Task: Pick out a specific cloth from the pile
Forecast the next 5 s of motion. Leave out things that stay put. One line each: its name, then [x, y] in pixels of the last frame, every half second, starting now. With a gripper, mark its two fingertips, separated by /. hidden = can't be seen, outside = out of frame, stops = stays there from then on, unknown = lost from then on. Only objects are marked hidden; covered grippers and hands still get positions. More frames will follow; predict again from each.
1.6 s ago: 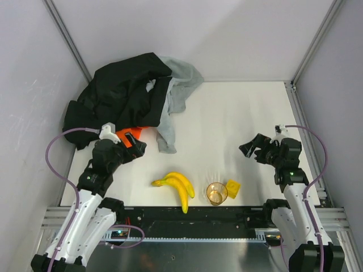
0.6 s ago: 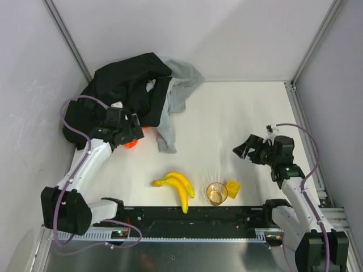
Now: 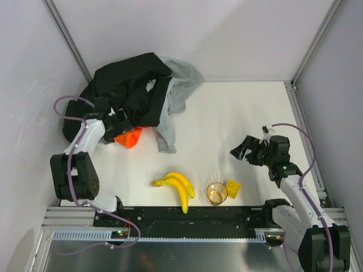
black cloth: [118, 97] [118, 97] [118, 96] [117, 87] [118, 88] stops
orange cloth: [126, 130] [126, 129] [125, 128] [122, 113] [124, 115] stops
robot's left gripper: [116, 141]/[132, 131] [119, 134]/[132, 127] [123, 129]/[123, 129] [110, 95]/[110, 95] [122, 97]/[122, 97] [131, 101]/[132, 101] [126, 103]/[140, 93] [117, 113]/[132, 103] [119, 144]/[134, 134] [121, 134]/[135, 123] [129, 125]/[131, 123]
robot's right gripper: [231, 151]/[245, 155] [230, 152]/[244, 156] [230, 152]/[244, 156] [229, 153]/[243, 156] [228, 154]/[242, 157] [228, 154]/[242, 157] [227, 154]/[241, 157] [227, 155]/[241, 158] [227, 156]/[241, 159] stops

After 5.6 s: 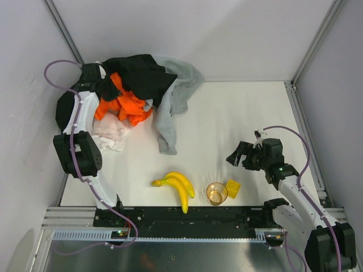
orange cloth: [123, 103] [125, 110] stops
robot's left gripper: [121, 95]/[122, 94] [135, 100]/[136, 100] [136, 99]/[138, 98] [122, 114]/[136, 103] [116, 126]/[132, 116] [103, 136]/[122, 128] [92, 141]/[112, 132] [91, 140]/[111, 132] [94, 137]/[114, 129] stops
robot's right gripper: [227, 159]/[241, 161] [227, 160]/[242, 162] [227, 160]/[242, 162] [226, 158]/[241, 160] [224, 160]/[238, 162] [213, 159]/[227, 160] [179, 147]/[194, 145] [152, 155]/[167, 150] [136, 151]/[150, 147] [120, 153]/[133, 152] [117, 151]/[128, 153]

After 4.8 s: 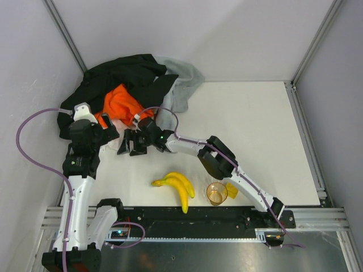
white cloth: [111, 134] [112, 134] [114, 133] [115, 134] [119, 137] [129, 145] stops
robot's left gripper: [94, 134]/[115, 126] [95, 134]/[116, 127] [97, 134]/[118, 127] [98, 134]/[119, 127] [99, 134]/[120, 128] [100, 134]/[120, 127] [113, 136]/[132, 131] [122, 126]/[139, 121] [120, 104]/[136, 97] [126, 103]/[140, 98] [124, 105]/[141, 100]
robot's right gripper: [118, 153]/[130, 154] [114, 144]/[124, 149] [113, 139]/[120, 144] [117, 140]/[117, 140] [131, 142]/[131, 142] [152, 141]/[152, 141] [149, 142]/[162, 145] [153, 141]/[168, 143] [156, 143]/[171, 143] stops

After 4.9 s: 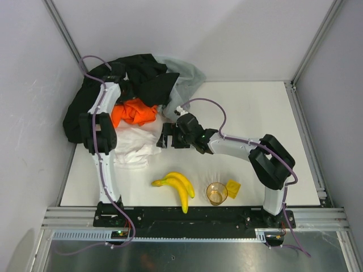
white cloth: [130, 146] [130, 146] [130, 146] [130, 146] [130, 146] [127, 146] [126, 146] [127, 148] [135, 148] [155, 140] [193, 122]
robot's left gripper: [125, 104]/[141, 99] [115, 120]/[134, 114] [118, 138]/[136, 133] [115, 138]/[134, 133] [113, 138]/[132, 132] [112, 138]/[131, 131] [110, 138]/[129, 131] [111, 138]/[130, 131] [112, 138]/[130, 131] stops
robot's right gripper: [157, 145]/[173, 144] [157, 149]/[173, 148] [156, 151]/[172, 150] [150, 157]/[165, 157] [134, 153]/[149, 155] [130, 154]/[140, 156] [138, 158]/[138, 158] [142, 157]/[142, 157] [146, 146]/[146, 146] [155, 132]/[155, 132] [192, 106]/[192, 106]

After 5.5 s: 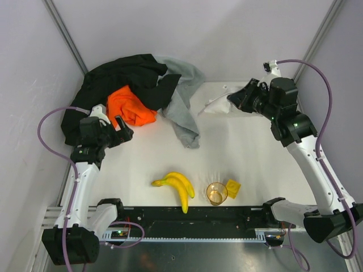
white cloth: [229, 104] [236, 104] [242, 105] [244, 106] [248, 103] [254, 98] [250, 115] [247, 129] stops
robot's left gripper: [115, 138]/[133, 132] [117, 138]/[134, 132] [122, 141]/[139, 135] [124, 148]/[141, 142] [122, 149]/[142, 146] [123, 150]/[142, 149] [123, 151]/[143, 149] [123, 151]/[143, 149] [123, 151]/[143, 149] [126, 151]/[145, 149] [137, 143]/[155, 142]
robot's right gripper: [229, 96]/[229, 96] [238, 96]/[238, 97] [243, 96]/[243, 96] [245, 96]/[245, 97] [251, 94]/[251, 95] [258, 90]/[258, 91] [248, 129]/[249, 129] [241, 143]/[249, 149] [231, 139]/[245, 146] [221, 144]/[236, 149] [220, 145]/[236, 147]

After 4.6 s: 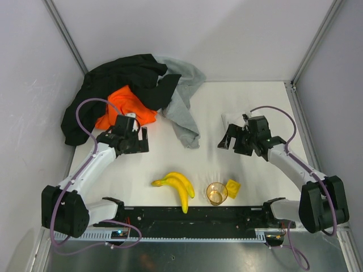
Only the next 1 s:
robot's left gripper: [128, 151]/[148, 149] [138, 140]/[156, 140] [134, 135]/[152, 135]
robot's right gripper: [219, 146]/[234, 150] [224, 144]/[240, 145] [241, 145]/[258, 146]

